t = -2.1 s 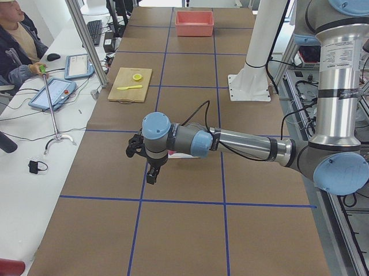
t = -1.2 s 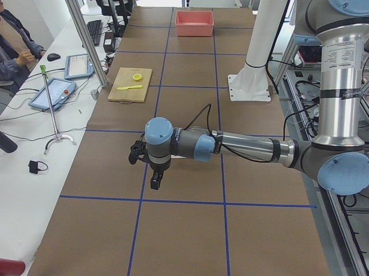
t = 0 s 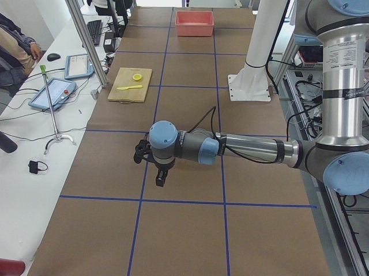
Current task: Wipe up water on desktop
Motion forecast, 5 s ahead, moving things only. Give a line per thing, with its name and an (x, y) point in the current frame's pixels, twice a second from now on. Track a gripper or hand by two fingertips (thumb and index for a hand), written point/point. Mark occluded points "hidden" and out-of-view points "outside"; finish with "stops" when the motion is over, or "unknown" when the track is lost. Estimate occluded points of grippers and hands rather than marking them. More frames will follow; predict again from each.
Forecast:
red cloth: hidden (179, 144) (179, 144) (179, 144) (179, 144) (179, 144) (179, 141) (177, 134) (175, 111) (175, 79) (177, 58)
human hand on the right: (35, 55)/(38, 59) outside outside outside outside (40, 53)/(43, 55) outside (43, 49)/(44, 52) outside outside outside
robot's left gripper: (162, 181)/(168, 162) (161, 168)/(166, 150) (164, 149)/(166, 132) (171, 144)/(172, 128) (173, 146)/(172, 131) (173, 142)/(173, 133) (173, 137)/(173, 136) (174, 129)/(174, 129) (167, 103)/(167, 102) (173, 71)/(173, 71) (174, 50)/(174, 50)
robot's right gripper: (188, 8)/(188, 3) (188, 8)/(188, 3) (188, 8)/(188, 3) (188, 8)/(188, 3) (188, 8)/(188, 4) (188, 8)/(187, 4) (188, 8)/(188, 4) (188, 8)/(188, 4) (188, 8)/(187, 4) (186, 9)/(184, 6) (186, 10)/(182, 9)

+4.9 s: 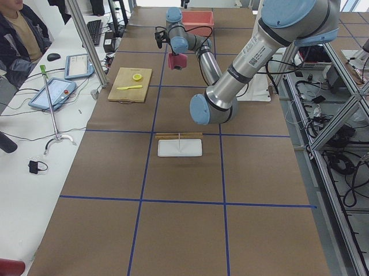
red cloth: (178, 61) (177, 51) (177, 46) (177, 43) (177, 40) (177, 38) (177, 36) (178, 36) (181, 41) (188, 53) (198, 72)
robot's left gripper: (174, 55)/(174, 55) (174, 43)/(174, 42) (174, 38)/(174, 37) (170, 37)/(170, 36) (172, 35)/(172, 34) (176, 32)/(175, 31) (176, 31)/(176, 30) (176, 30)/(176, 29) (176, 32)/(172, 25) (173, 40)/(166, 27) (173, 44)/(165, 29)
robot's right gripper: (186, 9)/(182, 8) (184, 13)/(179, 13) (185, 20)/(178, 20) (186, 30)/(179, 30) (186, 33)/(178, 32) (184, 33)/(177, 32) (184, 34)/(178, 33) (181, 34)/(181, 34) (182, 35)/(182, 35) (191, 53)/(191, 53) (203, 71)/(203, 70)

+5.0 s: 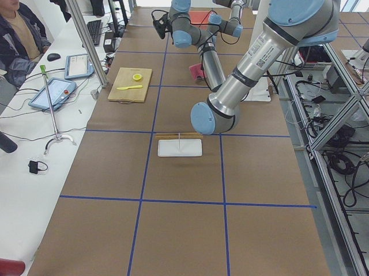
red cloth: (198, 72) (195, 65) (192, 59) (192, 69) (191, 77) (191, 57) (193, 38) (195, 20) (195, 14) (195, 20) (195, 22)
robot's left gripper: (173, 44)/(165, 29) (176, 46)/(168, 31) (175, 47)/(166, 32) (169, 47)/(160, 32) (166, 49)/(157, 34) (166, 51)/(157, 36) (166, 53)/(157, 38) (165, 56)/(157, 42) (164, 58)/(156, 43) (158, 70)/(152, 54) (150, 116)/(152, 99)
robot's right gripper: (203, 71)/(203, 70) (198, 70)/(198, 69) (196, 57)/(196, 56) (196, 70)/(196, 69) (196, 76)/(196, 75) (197, 54)/(197, 53) (193, 27)/(193, 27) (196, 9)/(196, 9) (199, 9)/(199, 9) (199, 11)/(199, 9) (196, 10)/(196, 7)

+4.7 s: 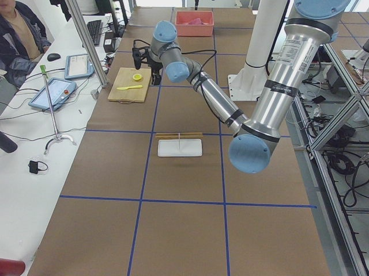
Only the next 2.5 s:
robot's left gripper: (153, 84)/(150, 68) (151, 142)/(157, 126) (167, 181)/(172, 163) (176, 193)/(182, 175) (178, 191)/(184, 172) (176, 187)/(182, 168)
robot's right gripper: (197, 11)/(197, 8) (195, 10)/(195, 6) (193, 9)/(193, 4) (192, 8)/(192, 4) (189, 8)/(189, 3) (189, 8)/(189, 3)

